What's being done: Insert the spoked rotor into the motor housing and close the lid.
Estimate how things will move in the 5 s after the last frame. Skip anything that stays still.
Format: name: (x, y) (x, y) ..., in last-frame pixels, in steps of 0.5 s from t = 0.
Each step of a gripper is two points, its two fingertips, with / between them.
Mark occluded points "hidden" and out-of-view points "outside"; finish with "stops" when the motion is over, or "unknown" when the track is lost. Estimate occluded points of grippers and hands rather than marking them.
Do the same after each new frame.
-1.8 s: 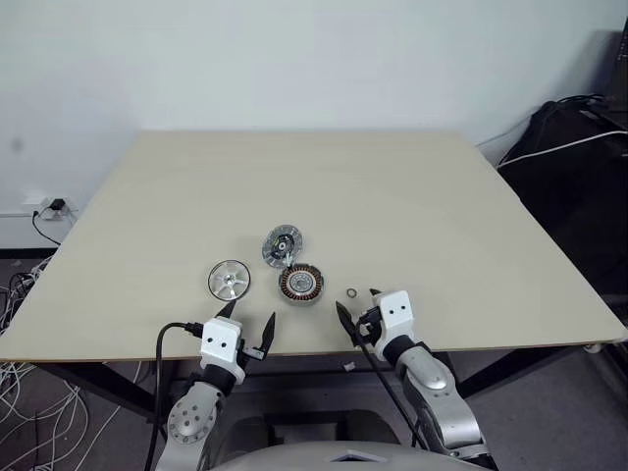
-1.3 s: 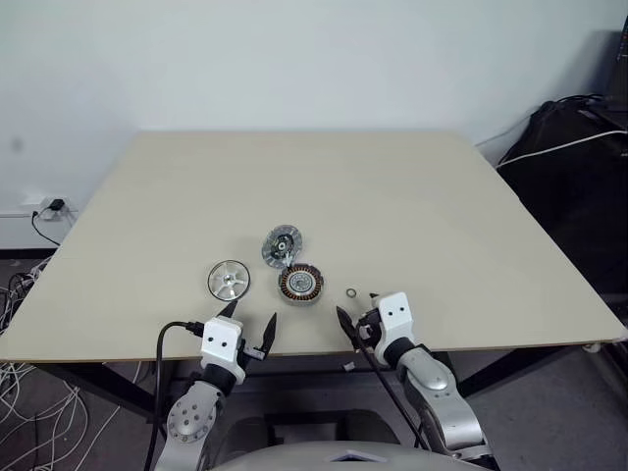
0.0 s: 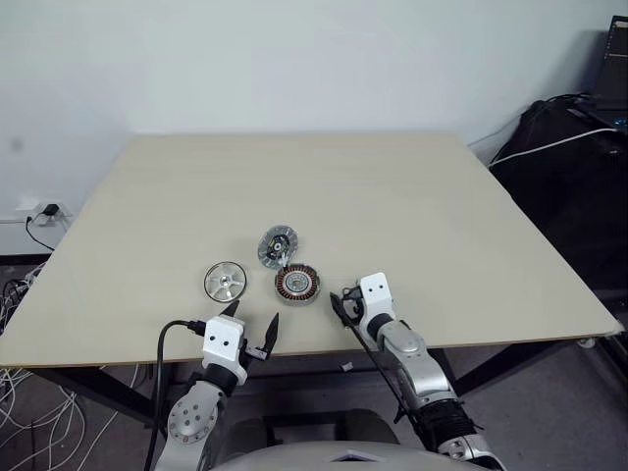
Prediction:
small metal ring: (346, 292) (335, 285) (323, 279) (310, 276) hidden hidden hidden hidden hidden hidden hidden
right gripper: (330, 291)/(349, 288) (324, 285)/(337, 282) (317, 279)/(325, 275) (304, 277)/(309, 274) (296, 281)/(301, 278) (293, 283)/(298, 280) (293, 283)/(298, 280) (292, 281)/(298, 278) stops

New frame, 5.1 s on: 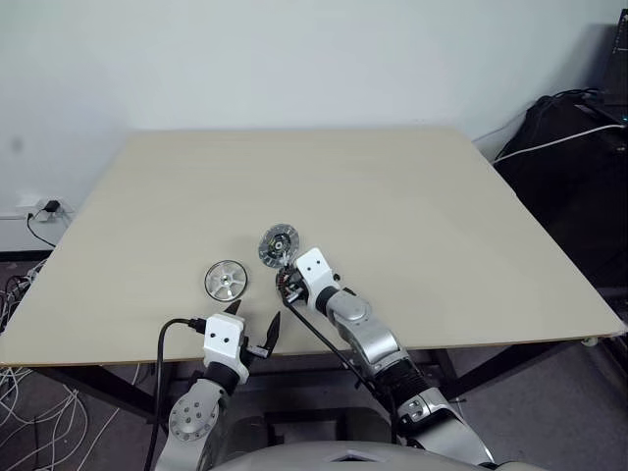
left gripper: (241, 299)/(280, 311) (241, 298)/(280, 310) (240, 298)/(279, 310) (240, 299)/(279, 311) (241, 303)/(280, 315) (241, 302)/(280, 314) (236, 302)/(275, 311) (227, 302)/(265, 305) (224, 299)/(260, 294) (204, 295)/(239, 288) (209, 296)/(240, 287)
right gripper: (286, 280)/(293, 277) (285, 280)/(292, 278) (288, 281)/(294, 278) (292, 282)/(297, 279) (292, 283)/(297, 280) (292, 283)/(297, 280) (295, 281)/(300, 278) (301, 280)/(305, 277) (306, 283)/(310, 280) (312, 282)/(316, 278) (314, 281)/(318, 277)

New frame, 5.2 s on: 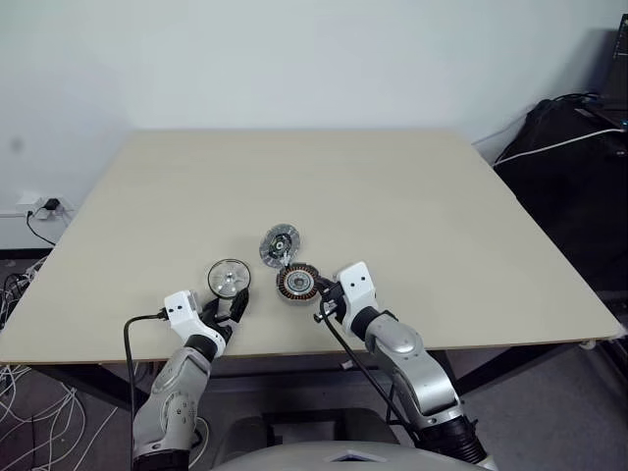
silver spoked rotor: (229, 279) (230, 276) (229, 275) (227, 274) (224, 275) (228, 272) (266, 259) (294, 263) (300, 273) stops
left gripper: (218, 297)/(246, 287) (227, 291)/(250, 278) (225, 283)/(233, 270) (224, 278)/(229, 266) (217, 282)/(219, 275) (219, 284)/(221, 278) (252, 275)/(255, 269) (279, 276)/(281, 270) (286, 282)/(287, 276) (289, 285)/(290, 279) (291, 284)/(291, 277)
right gripper: (314, 281)/(318, 277) (314, 280)/(318, 276) (314, 280)/(318, 276) (314, 279)/(318, 276) (316, 279)/(320, 276) (318, 279)/(322, 276) (319, 282)/(323, 279) (323, 293)/(326, 290) (326, 299)/(329, 296) stops

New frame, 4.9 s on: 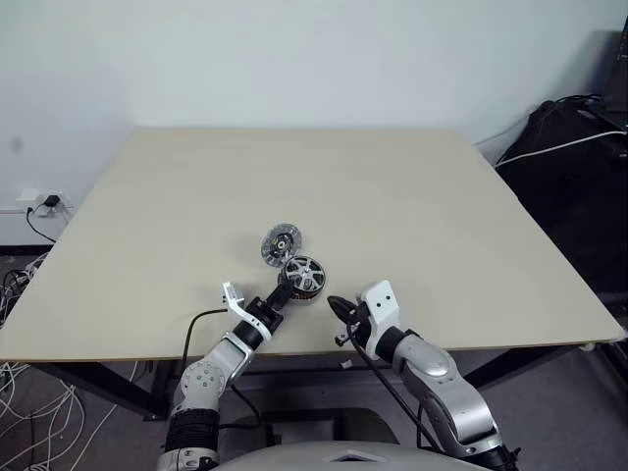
left gripper: (290, 285)/(290, 279) (291, 284)/(295, 270) (284, 285)/(287, 270) (277, 286)/(282, 274) (263, 292)/(269, 290) (269, 296)/(274, 295) (269, 299)/(274, 299) (273, 296)/(278, 296) (276, 298)/(281, 298) stops
right gripper: (327, 298)/(330, 295) (325, 298)/(328, 295) (324, 296)/(327, 293) (320, 293)/(324, 290) (308, 281)/(312, 277) (295, 276)/(299, 272) (296, 281)/(300, 277) (299, 289)/(302, 284) (303, 312)/(307, 270) (301, 308)/(304, 269) (298, 303)/(301, 269)

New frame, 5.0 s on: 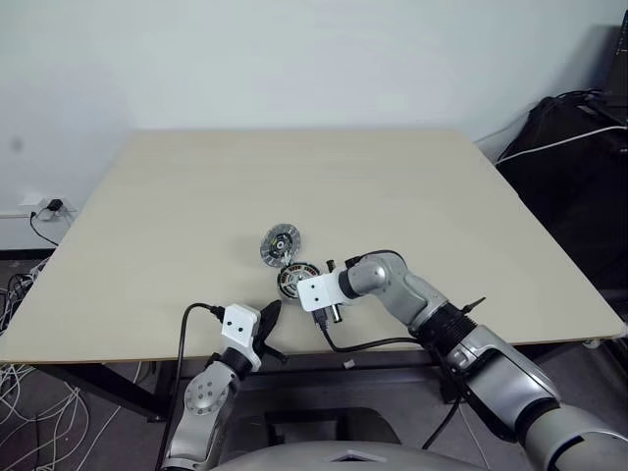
silver spoked rotor: (299, 281) (301, 281) (329, 275) (339, 287) (333, 291) (324, 295) stops
motor housing with copper coils: (298, 284) (301, 283) (328, 278) (337, 292) (331, 295) (323, 298) stops
round grey motor lid: (280, 245) (286, 251) (333, 236) (361, 254) (364, 262) (354, 263) stops
right gripper: (298, 303)/(301, 269) (301, 303)/(303, 267) (321, 296)/(334, 261) (323, 302)/(341, 268) (314, 298)/(335, 268) (302, 301)/(318, 261) (278, 300)/(307, 259) (293, 320)/(306, 274) (319, 333)/(322, 282) (346, 339)/(339, 287) (343, 323)/(341, 287)

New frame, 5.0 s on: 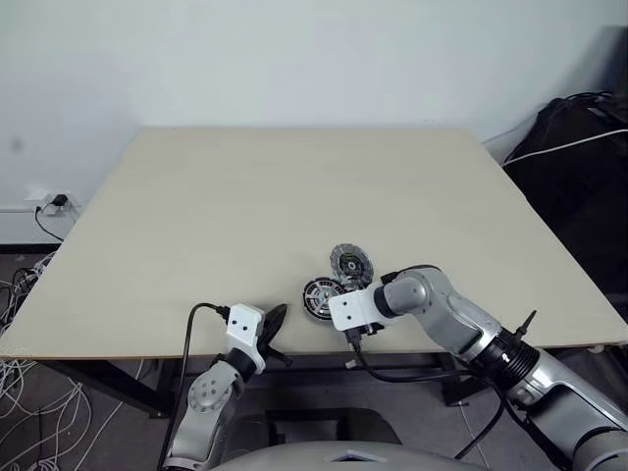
round grey motor lid: (351, 266) (351, 266) (362, 274) (361, 277) (354, 278) (354, 278) (354, 278) (354, 278) (345, 276) (334, 277) (336, 277)
right gripper: (343, 323)/(341, 287) (342, 308)/(341, 292) (343, 305)/(343, 292) (333, 313)/(334, 287) (318, 331)/(320, 280) (281, 328)/(278, 281) (331, 239)/(343, 221) (376, 289)/(379, 279) (350, 293)/(353, 287) (330, 296)/(332, 291) (323, 319)/(326, 313)

